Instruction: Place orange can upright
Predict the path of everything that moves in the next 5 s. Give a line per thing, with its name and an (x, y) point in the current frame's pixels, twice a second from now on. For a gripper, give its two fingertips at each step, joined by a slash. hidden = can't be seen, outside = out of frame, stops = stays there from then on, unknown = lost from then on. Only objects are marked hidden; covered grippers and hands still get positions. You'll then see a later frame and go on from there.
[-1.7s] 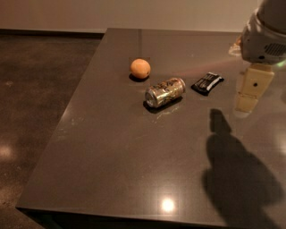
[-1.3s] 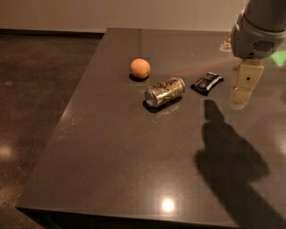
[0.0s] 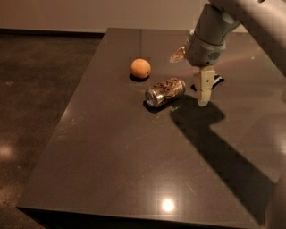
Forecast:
orange can: (165, 93) (165, 93) (165, 93) (166, 93) (169, 86) (173, 79) (174, 76) (176, 73) (180, 71) (185, 71) (189, 73)
robot gripper: (202, 104)/(172, 60) (193, 107)/(163, 68) (183, 109)/(155, 75) (175, 104)/(160, 81) (179, 96)/(164, 76) (183, 89)/(167, 69) (186, 85)/(168, 67) (189, 81)/(169, 65) (193, 77)/(171, 63) (198, 74)/(173, 63) (203, 73)/(175, 67)

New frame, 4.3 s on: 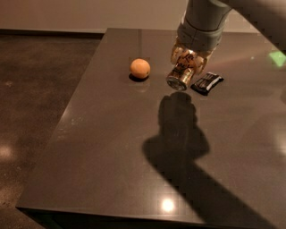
orange can: (184, 70) (188, 72) (188, 75) (187, 77) (185, 78) (186, 80) (183, 85) (178, 91) (173, 98) (169, 101) (164, 102)
robot gripper: (197, 74)/(172, 62) (201, 73)/(174, 66) (201, 75)/(174, 69) (198, 77)/(173, 72) (196, 78)/(172, 73) (195, 79)/(172, 75) (190, 82)/(170, 80) (183, 86)/(165, 87) (175, 90)/(160, 95) (170, 91)/(155, 100) (165, 91)/(150, 102)

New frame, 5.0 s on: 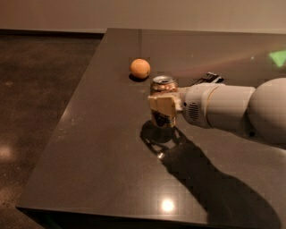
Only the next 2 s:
orange can: (164, 102) (158, 104) (155, 104) (154, 103) (153, 104)
robot gripper: (165, 91)/(150, 102) (160, 92)/(145, 104) (157, 92)/(141, 104) stops

